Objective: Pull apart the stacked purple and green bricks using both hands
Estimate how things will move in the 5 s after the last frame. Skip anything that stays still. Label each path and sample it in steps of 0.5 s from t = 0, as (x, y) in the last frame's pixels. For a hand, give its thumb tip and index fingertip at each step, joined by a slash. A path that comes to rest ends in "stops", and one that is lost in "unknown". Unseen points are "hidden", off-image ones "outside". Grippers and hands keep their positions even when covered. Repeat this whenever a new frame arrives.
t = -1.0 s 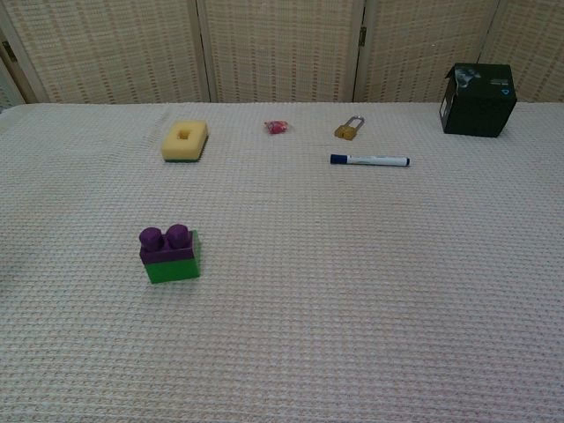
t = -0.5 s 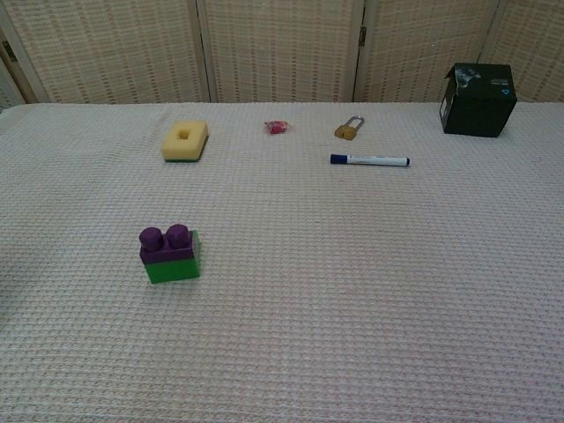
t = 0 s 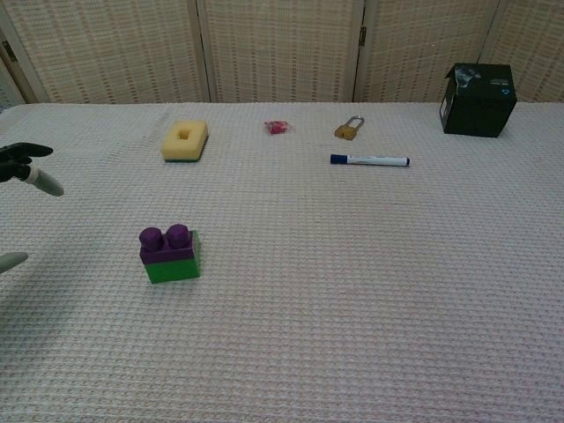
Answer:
purple toy brick: (167, 245) (167, 245) (167, 245) (167, 245) (166, 244) (155, 209) (142, 172) (158, 148) (182, 160) (205, 167) (217, 165)
green toy brick: (173, 259) (173, 259) (173, 259) (173, 259) (173, 257) (164, 220) (158, 187) (178, 172) (201, 182) (222, 189) (233, 188)
left robot hand: (26, 256)/(62, 193) (106, 265)/(130, 215) (146, 268)/(164, 219) (151, 266)/(166, 228) (152, 263)/(164, 231) (141, 230)/(149, 196) (129, 200)/(133, 159) (144, 182)/(147, 137) (168, 191)/(174, 147) (189, 198)/(195, 152) (200, 197)/(205, 151)
right robot hand: outside outside outside outside outside outside outside (371, 212)/(336, 133) (316, 221)/(291, 139) (275, 216)/(256, 134) (255, 225)/(251, 154)

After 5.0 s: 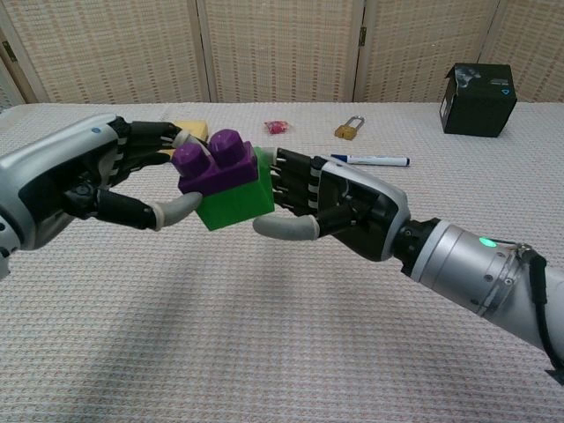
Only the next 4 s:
purple toy brick: (217, 165) (209, 181) (211, 179) (207, 167) (179, 160) (169, 221) (189, 243) (213, 298) (213, 295)
green toy brick: (233, 188) (237, 194) (241, 188) (274, 177) (331, 164) (454, 174) (470, 207) (449, 209) (454, 214)
left robot hand: (200, 197)/(205, 151) (198, 216)/(203, 166) (200, 213)/(204, 164) (200, 204)/(197, 153) (172, 194)/(171, 147) (158, 244)/(172, 207) (177, 264)/(188, 230) (177, 268)/(199, 203) (82, 248)/(129, 171)
right robot hand: (255, 225)/(251, 154) (252, 215)/(252, 156) (256, 209)/(255, 151) (291, 196)/(290, 144) (347, 183)/(343, 124) (471, 195)/(448, 137) (486, 225)/(464, 174) (509, 233)/(469, 146) (562, 187)/(553, 86)

